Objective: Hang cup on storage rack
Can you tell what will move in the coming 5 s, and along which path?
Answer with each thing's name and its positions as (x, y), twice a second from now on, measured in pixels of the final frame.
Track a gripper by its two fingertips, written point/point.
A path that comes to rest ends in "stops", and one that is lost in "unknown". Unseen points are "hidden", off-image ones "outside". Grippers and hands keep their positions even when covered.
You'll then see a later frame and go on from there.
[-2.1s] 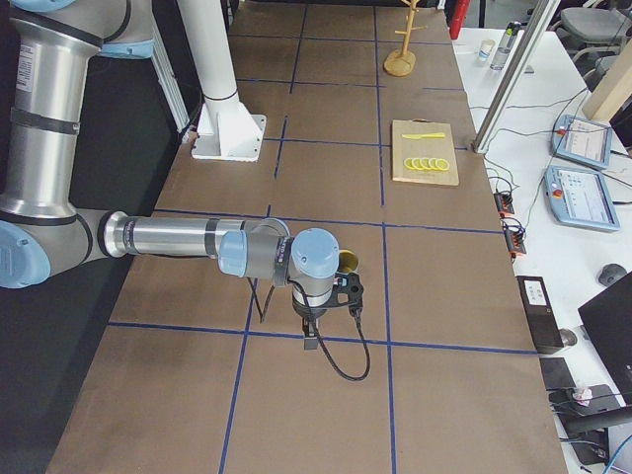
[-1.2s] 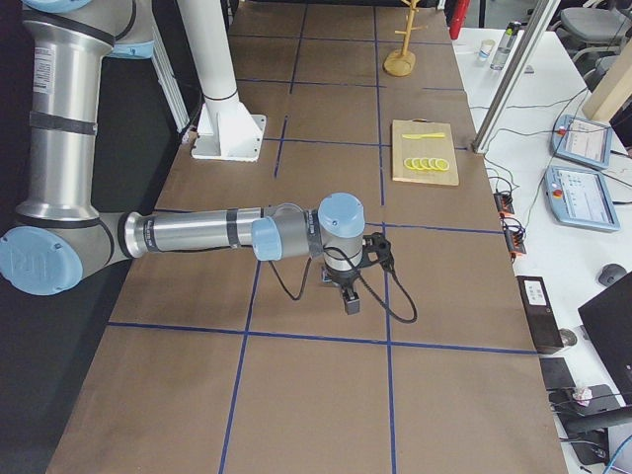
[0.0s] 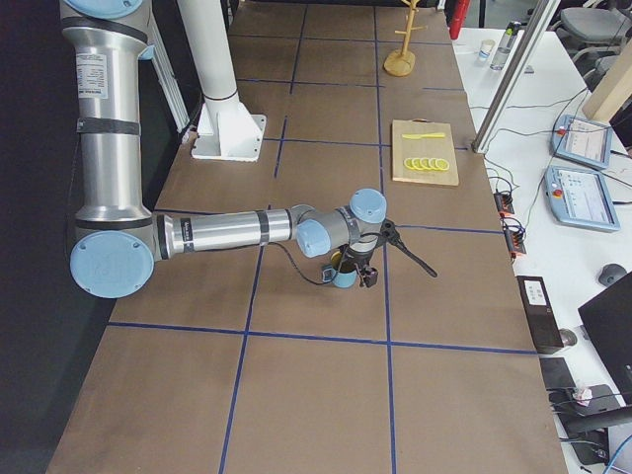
blue cup with yellow interior: (345, 269) (345, 269) (346, 266) (348, 256) (351, 247) (356, 208) (358, 181) (349, 160) (339, 139) (336, 133) (336, 133)
robot's right gripper: (346, 261)/(363, 284) (341, 266)/(358, 288) (344, 272)/(353, 284) (351, 277)/(352, 278) (357, 256)/(358, 257) (358, 211)/(358, 213) (351, 174)/(351, 175) (342, 142)/(341, 143) (332, 139)/(331, 139) (329, 139)/(329, 140) (333, 134)/(327, 140)

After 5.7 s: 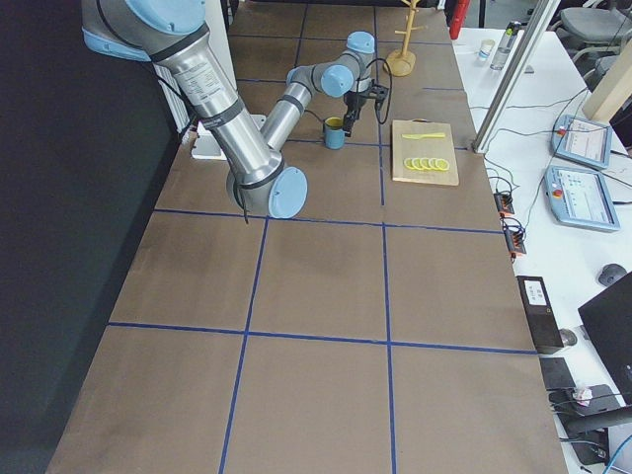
robot's left gripper: outside outside outside outside (366, 12)/(355, 15) (367, 50)/(354, 55) (355, 83)/(339, 90) (334, 110)/(318, 119) (334, 122)/(317, 130) (336, 124)/(320, 132) (336, 127)/(324, 133)
robot's right gripper: (354, 119)/(345, 135) (376, 154)/(376, 174) (379, 223)/(388, 249) (338, 283)/(346, 314) (325, 294)/(330, 326) stops

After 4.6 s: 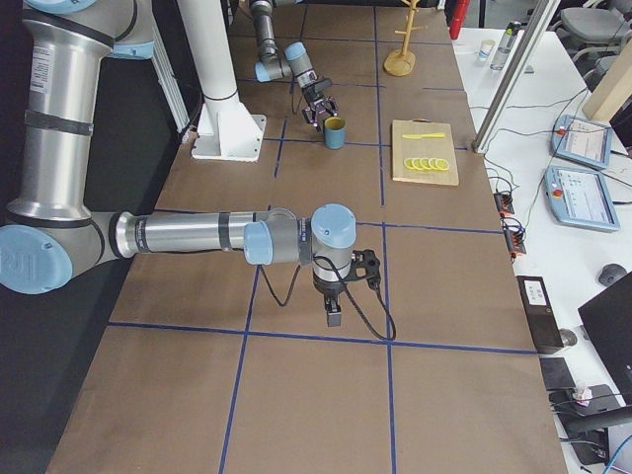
blue cup with yellow interior: (335, 133) (336, 133) (337, 132) (339, 131) (362, 103) (387, 73) (412, 43) (416, 29) (419, 17) (420, 11) (421, 9)
robot's left gripper: (336, 124)/(321, 132) (336, 127)/(324, 134) (335, 131)/(326, 136) (337, 127)/(333, 129) (353, 113)/(351, 114) (374, 91)/(375, 90) (400, 52)/(404, 50) (414, 26)/(418, 22) (413, 12)/(417, 8) (407, 6)/(410, 1) (406, 6)/(409, 1)
robot's right gripper: (327, 290)/(332, 322) (327, 290)/(332, 322) (327, 290)/(332, 322) (328, 289)/(333, 322) (328, 290)/(333, 322) (328, 289)/(333, 321) (328, 289)/(333, 321) (329, 288)/(335, 320) (332, 286)/(338, 318) (333, 284)/(340, 316) (336, 278)/(342, 310)

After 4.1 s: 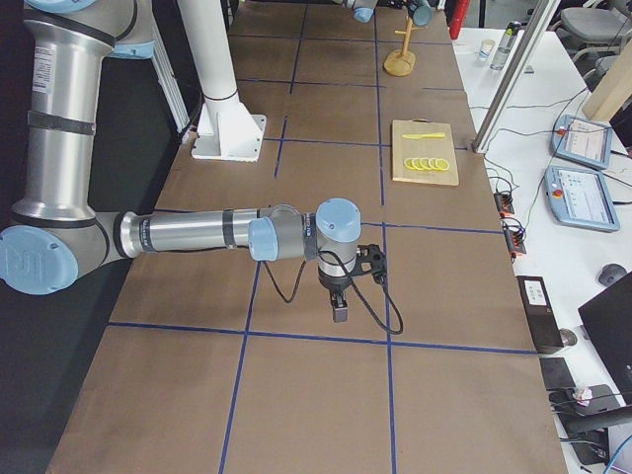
robot's left gripper: (412, 9)/(415, 5) (406, 6)/(409, 1) (407, 6)/(410, 1) (415, 6)/(418, 1) (417, 7)/(420, 2) (412, 8)/(415, 4) (408, 11)/(411, 7) (404, 15)/(412, 5) (398, 18)/outside (383, 15)/outside (371, 4)/outside
robot's right gripper: (332, 286)/(338, 318) (334, 282)/(340, 314) (336, 277)/(343, 308) (337, 275)/(344, 306) stops

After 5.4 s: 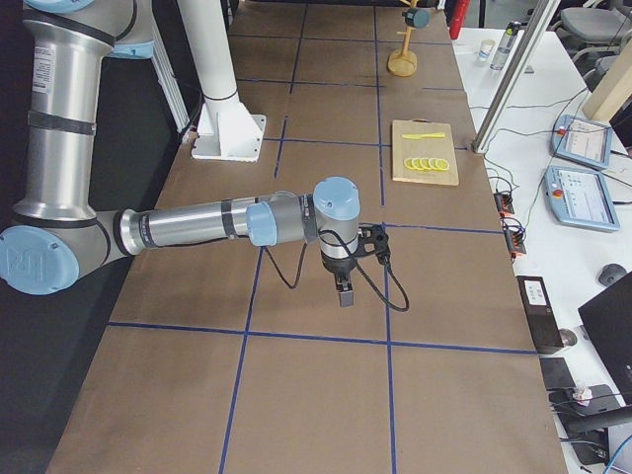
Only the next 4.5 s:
robot's left gripper: (374, 0)/outside outside outside outside outside outside outside outside stops
robot's right gripper: (338, 272)/(345, 304) (338, 273)/(345, 304) (338, 273)/(345, 304) (338, 273)/(345, 305) (337, 276)/(344, 308) (337, 277)/(343, 309) (336, 279)/(342, 310) (334, 284)/(339, 316) (322, 295)/(326, 327) (321, 295)/(324, 328)

